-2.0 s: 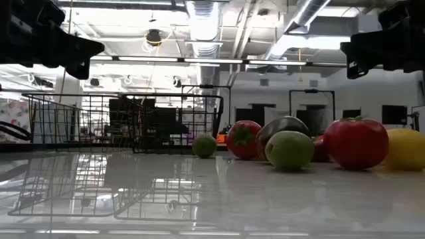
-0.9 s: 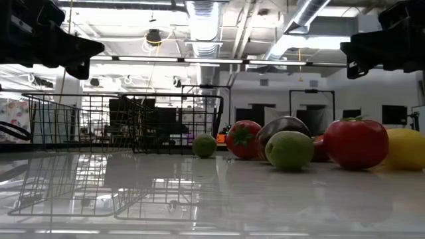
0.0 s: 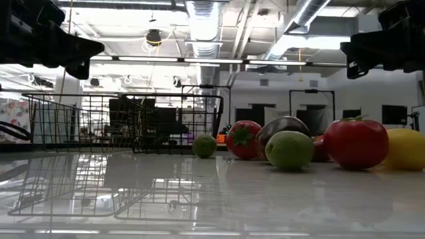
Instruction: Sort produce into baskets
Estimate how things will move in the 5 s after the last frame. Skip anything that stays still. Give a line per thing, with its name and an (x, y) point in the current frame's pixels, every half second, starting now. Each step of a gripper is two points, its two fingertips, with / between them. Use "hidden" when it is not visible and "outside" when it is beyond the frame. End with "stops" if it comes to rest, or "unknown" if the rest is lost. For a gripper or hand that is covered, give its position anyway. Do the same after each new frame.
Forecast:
robot's left gripper: (102, 49)/(102, 49) (102, 49)/(102, 49) (106, 48)/(106, 48) (105, 50)/(105, 50) (100, 6)/(100, 6) (119, 6)/(119, 6) (159, 19)/(159, 17) (196, 51)/(196, 43) (245, 86)/(253, 72) (272, 119)/(296, 110) (277, 161)/(303, 168)
robot's right gripper: (352, 41)/(339, 49) (352, 41)/(339, 49) (344, 28)/(334, 39) (339, 21)/(331, 32) (336, 30)/(328, 41) (335, 33)/(327, 44) (331, 24)/(326, 34) (331, 4)/(329, 14) (331, 3)/(329, 13) (328, 7)/(326, 17) (326, 11)/(324, 21)

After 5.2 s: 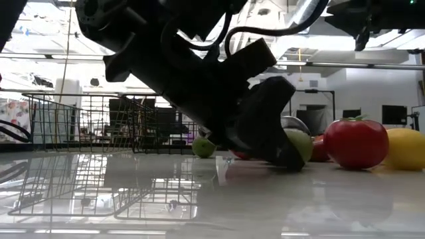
green lime: (290, 147) (269, 62) (204, 50) (196, 71) (187, 95) (175, 142) stops
robot's left gripper: (281, 159)/(301, 165) (261, 76)/(271, 76) (200, 59)/(208, 58) (194, 78)/(200, 78) (183, 94)/(191, 94) (178, 99)/(190, 99) (194, 79)/(204, 78) (188, 54)/(194, 33) (161, 100)/(174, 82) (183, 136)/(206, 138) (200, 136)/(229, 140)
robot's right gripper: (326, 11)/(324, 21) (326, 13)/(324, 22) (326, 13)/(324, 22) (326, 12)/(324, 22) (326, 12)/(324, 22) (326, 12)/(324, 22) (326, 12)/(324, 22) (326, 12)/(324, 21) (318, 13)/(316, 22) (314, 11)/(313, 20) outside/(317, 4)

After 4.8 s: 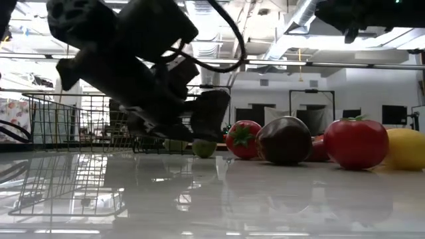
dark purple tomato: (284, 141) (284, 141) (284, 141) (284, 141) (284, 141) (284, 129) (284, 118) (275, 64) (209, 72) (184, 114) (183, 124)
robot's left gripper: (195, 139)/(222, 141) (199, 130)/(228, 133) (201, 148)/(230, 156) (272, 105)/(293, 110) (293, 109)/(309, 101) (289, 129)/(309, 133) (282, 142)/(297, 147) (275, 68)/(287, 63) (198, 70)/(209, 73) (187, 84)/(203, 86) (216, 65)/(229, 59)
robot's right gripper: (315, 7)/(314, 15) outside outside (316, 1)/(315, 8) (316, 7)/(314, 14) (316, 7)/(314, 14) (316, 7)/(314, 14) (315, 8)/(314, 15) (316, 5)/(315, 12) stops

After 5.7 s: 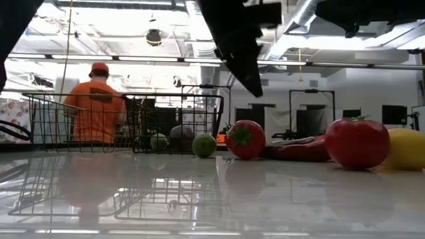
red tomato: (246, 139) (245, 140) (244, 140) (253, 129) (266, 80) (214, 75) (174, 112) (166, 138) (178, 138) (176, 138) (171, 138)
robot's left gripper: (253, 91)/(258, 96) (251, 119)/(256, 127) (245, 137)/(243, 148) (246, 141)/(242, 151) (258, 87)/(263, 89) (204, 76)/(213, 83) (170, 95)/(176, 110) (179, 74)/(189, 85) (193, 68)/(205, 63) (225, 73)/(245, 59) (309, 76)/(344, 57)
robot's right gripper: (316, 7)/(314, 14) (316, 7)/(314, 14) (315, 9)/(314, 17) (315, 10)/(314, 17) (315, 11)/(314, 18) (317, 9)/(314, 17) (318, 11)/(315, 20) (319, 11)/(316, 20) (319, 18)/(316, 27) stops

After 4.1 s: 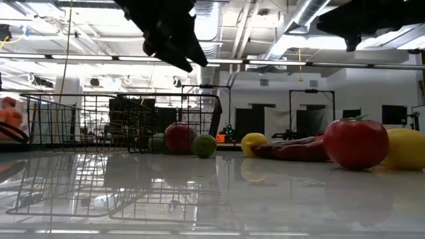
red tomato: (180, 138) (175, 138) (170, 138) (165, 138) (163, 138) (163, 138) (163, 138) (164, 138) (162, 138) (156, 137) (155, 137)
red tomato: (356, 143) (356, 143) (356, 143) (360, 143) (362, 143) (316, 89) (238, 67) (194, 88) (188, 114) (192, 139) (192, 139)
robot's left gripper: (192, 70)/(206, 65) (244, 74)/(267, 54) (325, 80)/(367, 65) (355, 118)/(407, 118) (354, 151)/(401, 157) (335, 99)/(362, 96) (229, 59)/(241, 64) (179, 95)/(192, 102) (195, 80)/(208, 89) (223, 69)/(230, 70) (234, 52)/(239, 52)
robot's right gripper: (319, 19)/(316, 28) (319, 15)/(316, 24) (318, 18)/(315, 26) (318, 19)/(315, 28) (318, 18)/(315, 27) (320, 18)/(317, 27) (323, 17)/(320, 25) (323, 17)/(320, 26) (323, 16)/(320, 26) (324, 13)/(321, 23) (325, 47)/(323, 56)

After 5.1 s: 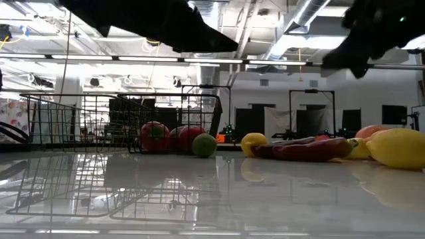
red chili pepper: (313, 150) (313, 150) (313, 150) (320, 151) (305, 120) (268, 69) (250, 40) (248, 36) (245, 45) (249, 111) (254, 154)
robot's left gripper: (234, 50)/(238, 49) (224, 41)/(230, 38) (218, 63)/(223, 53) (213, 71)/(220, 64) (212, 76)/(218, 68) (229, 52)/(236, 30) (232, 31)/(237, 18) (233, 28)/(236, 20) (232, 28)/(236, 21) (229, 37)/(234, 31) (230, 92)/(238, 80)
robot's right gripper: (322, 61)/(321, 69) (324, 94)/(318, 97) (338, 138)/(323, 135) (347, 163)/(332, 155) (337, 147)/(329, 143) (278, 72)/(270, 73) (258, 47)/(252, 51) (255, 44)/(250, 49) (255, 42)/(249, 50) (257, 21)/(252, 32) (280, 61)/(278, 62)

